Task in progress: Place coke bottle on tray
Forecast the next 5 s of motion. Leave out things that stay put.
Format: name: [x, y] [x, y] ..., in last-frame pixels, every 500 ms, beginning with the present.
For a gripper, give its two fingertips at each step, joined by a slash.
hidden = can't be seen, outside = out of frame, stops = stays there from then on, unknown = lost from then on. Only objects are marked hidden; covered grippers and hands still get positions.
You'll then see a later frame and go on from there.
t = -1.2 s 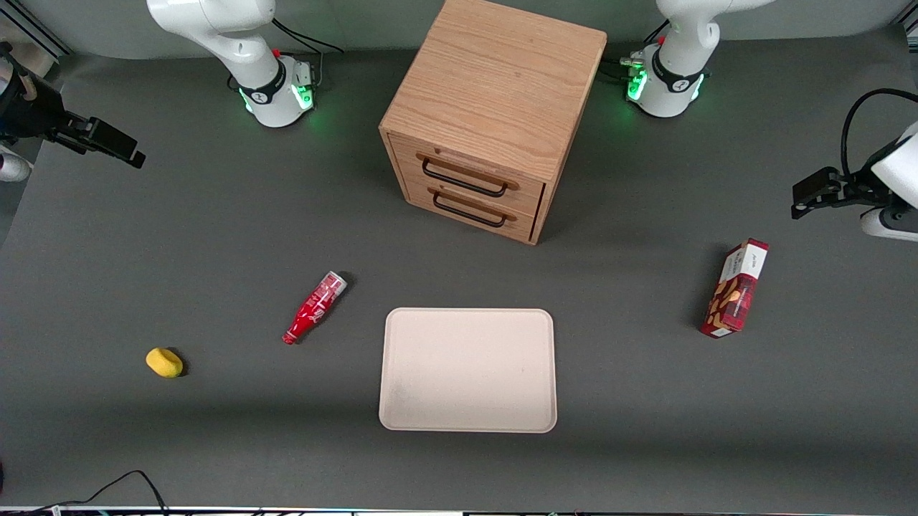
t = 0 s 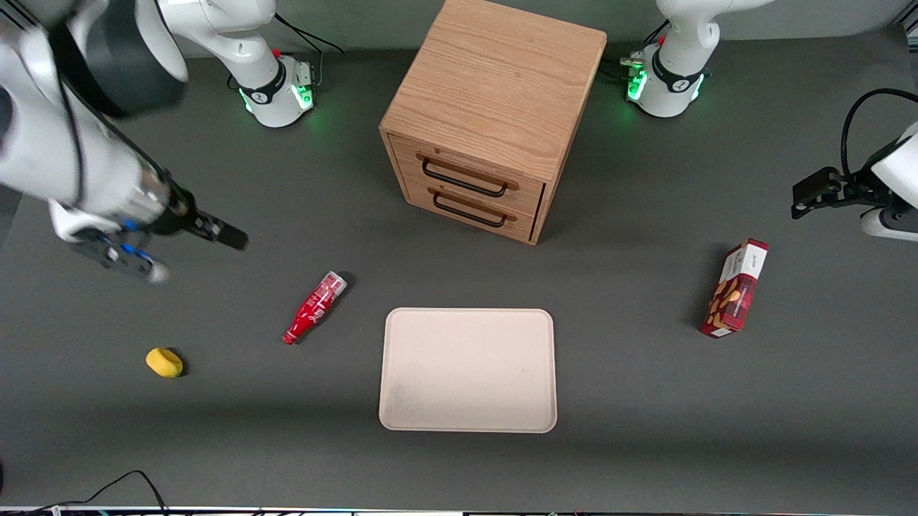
red coke bottle: [316, 307] [316, 307] [316, 307] [316, 307] [314, 307] [309, 305] [254, 296] [262, 303] [355, 333] [393, 350] [399, 352]
gripper: [198, 225]/[243, 243] [262, 282]/[294, 309] [289, 296]/[315, 322] [297, 295]/[323, 320] [305, 300]/[324, 318] [304, 303]/[320, 317] [231, 294]/[255, 304] [242, 295]/[272, 300] [354, 341]/[379, 342] [385, 353]/[407, 355] [390, 355]/[411, 355]

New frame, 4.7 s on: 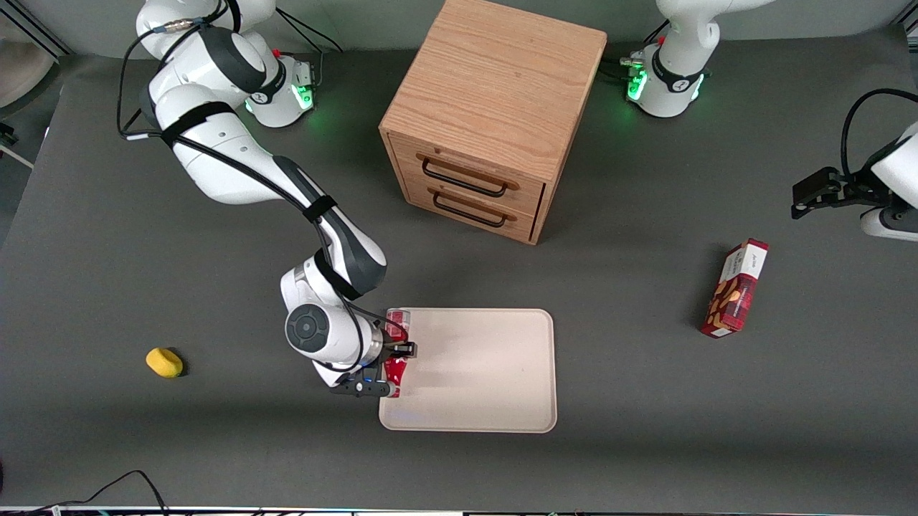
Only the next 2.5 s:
gripper: [388, 353]/[410, 354] [389, 355]/[411, 355] [382, 356]/[419, 356] [381, 357]/[419, 356] [356, 367]/[398, 368] [228, 295]/[282, 302]

